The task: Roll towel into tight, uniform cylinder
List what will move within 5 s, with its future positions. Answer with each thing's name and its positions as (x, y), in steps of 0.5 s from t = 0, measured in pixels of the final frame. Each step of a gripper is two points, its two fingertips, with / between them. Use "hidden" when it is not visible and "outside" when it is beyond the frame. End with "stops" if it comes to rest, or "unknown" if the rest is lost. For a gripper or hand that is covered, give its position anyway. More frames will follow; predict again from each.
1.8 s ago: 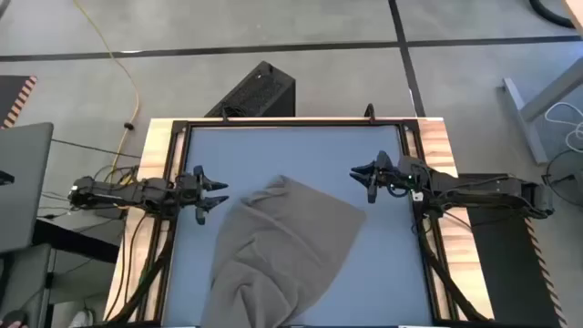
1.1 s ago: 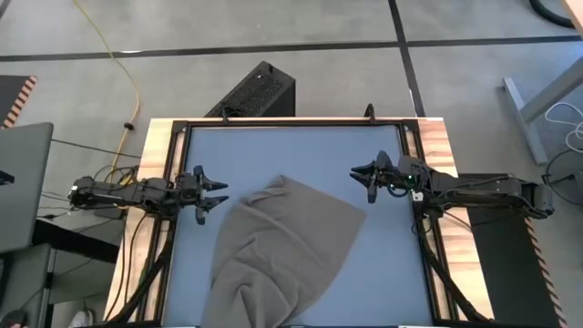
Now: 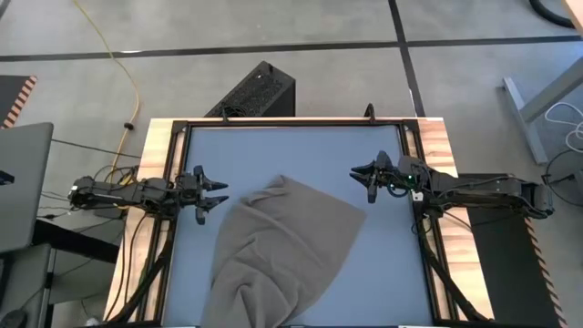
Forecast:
robot's left gripper: (227, 186)/(228, 196) (227, 186)/(228, 196) (227, 186)/(228, 196) (226, 181)/(227, 190) (226, 176)/(228, 185) (241, 180)/(244, 190) (265, 177)/(267, 187) (286, 184)/(287, 194) (287, 184)/(288, 194) (284, 188)/(285, 192) (281, 180)/(281, 180)
robot's right gripper: (348, 174)/(351, 168) (348, 174)/(351, 168) (348, 174)/(351, 168) (348, 174)/(351, 168) (349, 164)/(351, 159) (335, 172)/(337, 168) (338, 194)/(341, 189) (350, 204)/(354, 199) (354, 211)/(358, 206) (356, 219)/(362, 211) (346, 211)/(347, 209)

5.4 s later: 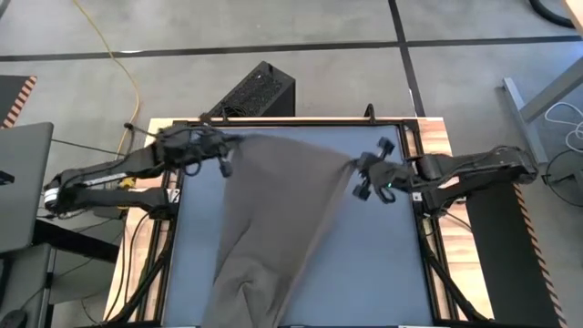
gray towel: (272, 223) (285, 213) (284, 217) (283, 220) (282, 223) (275, 227) (275, 202) (275, 195) stops
robot's left gripper: (243, 135)/(243, 135) (236, 119)/(236, 119) (232, 113)/(235, 116) (273, 189)/(271, 197) (256, 242)/(255, 243) (229, 244)/(229, 244) (239, 190)/(239, 190) (237, 254)/(236, 258) (233, 277)/(231, 284) (233, 280)/(231, 285) (215, 255)/(215, 255)
robot's right gripper: (351, 160)/(352, 159) (361, 128)/(362, 127) (349, 140)/(351, 138) (349, 141)/(351, 138) (348, 156)/(348, 155) (361, 185)/(362, 184) (360, 194)/(361, 193) (360, 190)/(361, 189) (360, 191)/(362, 188) (365, 194)/(369, 189) (377, 196)/(381, 191)

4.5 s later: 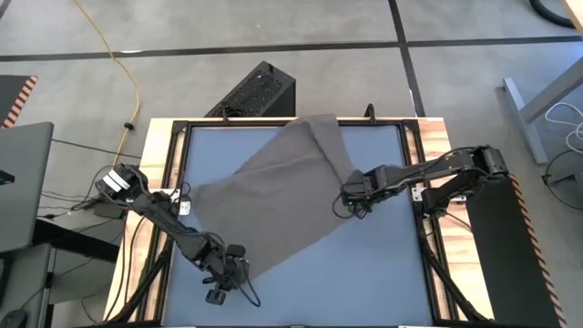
gray towel: (276, 195) (279, 195) (281, 195) (282, 195) (282, 195) (282, 195) (282, 195) (282, 195) (286, 191) (291, 184) (287, 174)
robot's left gripper: (233, 280)/(231, 285) (215, 255)/(215, 255) (211, 245)/(211, 245) (215, 247)/(215, 247) (217, 248)/(217, 248) (226, 255)/(226, 256) (225, 252)/(224, 262) (224, 265)/(223, 275) (223, 263)/(223, 263) (225, 224)/(225, 224) (200, 165)/(200, 165)
robot's right gripper: (365, 194)/(369, 189) (377, 196)/(381, 191) (382, 188)/(386, 183) (386, 177)/(389, 172) (383, 180)/(389, 168) (384, 200)/(380, 187) (387, 202)/(383, 190) (384, 202)/(381, 193) (382, 200)/(382, 199) (386, 187)/(386, 187) (381, 149)/(381, 149)

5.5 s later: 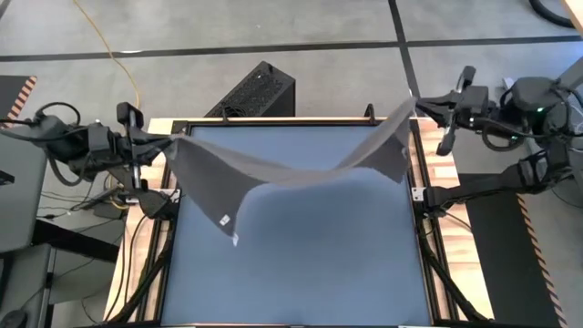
gray towel: (284, 172) (273, 173) (277, 179) (294, 210) (296, 211) (298, 212) (300, 213) (300, 216) (300, 219) stops
robot's left gripper: (173, 135)/(173, 135) (184, 140)/(184, 140) (191, 164)/(191, 164) (186, 217)/(186, 217) (200, 172)/(200, 172) (204, 169)/(204, 169) (206, 201)/(206, 201) (209, 241)/(209, 241) (208, 248)/(208, 248) (207, 251)/(207, 251) (207, 256)/(207, 256)
robot's right gripper: (400, 103)/(400, 103) (379, 103)/(379, 103) (382, 125)/(382, 125) (405, 181)/(405, 181) (381, 159)/(381, 159) (375, 135)/(375, 135) (370, 165)/(370, 165) (381, 197)/(381, 197) (387, 206)/(387, 206) (392, 212)/(392, 211) (393, 220)/(393, 220)

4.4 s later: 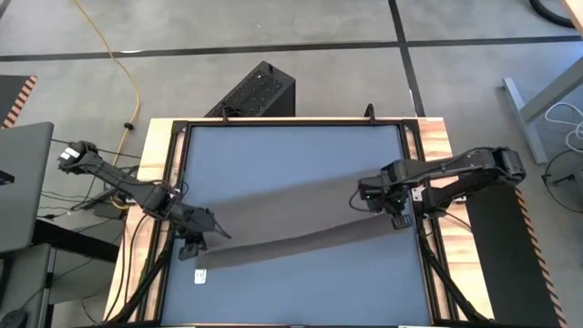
gray towel: (301, 221) (300, 221) (300, 221) (300, 221) (300, 221) (300, 221) (302, 220) (306, 218) (310, 204) (302, 199) (302, 199)
robot's left gripper: (207, 250)/(207, 250) (208, 253)/(208, 253) (208, 264)/(208, 264) (208, 267)/(208, 267) (210, 265)/(210, 266) (207, 262)/(207, 265) (225, 251)/(225, 254) (228, 235)/(228, 235) (229, 203)/(229, 203) (224, 177)/(224, 177) (241, 182)/(241, 182)
robot's right gripper: (391, 209)/(391, 209) (392, 219)/(392, 219) (394, 223)/(394, 223) (395, 224)/(395, 224) (396, 226)/(395, 225) (398, 227)/(397, 222) (383, 226)/(381, 220) (359, 202)/(359, 196) (364, 195)/(366, 189) stops

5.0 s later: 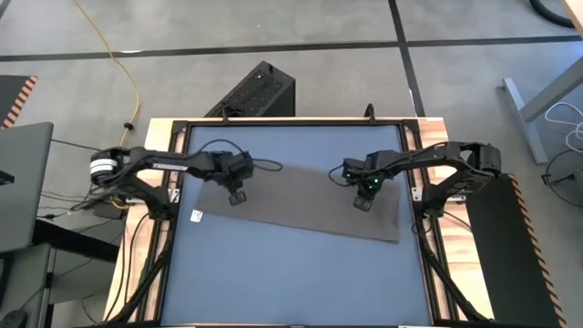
gray towel: (302, 199) (296, 203) (292, 206) (292, 207) (287, 211) (275, 213) (275, 213) (274, 213) (271, 214) stops
robot's left gripper: (241, 182)/(241, 182) (244, 167)/(244, 167) (259, 171)/(259, 171) (262, 209)/(262, 209) (249, 204)/(249, 204) (245, 198)/(245, 198) (279, 243)/(279, 244) (284, 255)/(284, 255) (271, 253)/(271, 253) (297, 274)/(297, 274) (299, 290)/(299, 290)
robot's right gripper: (363, 197)/(365, 191) (358, 214)/(362, 209) (343, 223)/(345, 217) (357, 220)/(359, 214) (354, 247)/(356, 241) (340, 252)/(340, 246) (324, 248)/(323, 241) (321, 248)/(320, 242) (316, 258)/(315, 251) (317, 264)/(314, 257) (326, 287)/(323, 280)

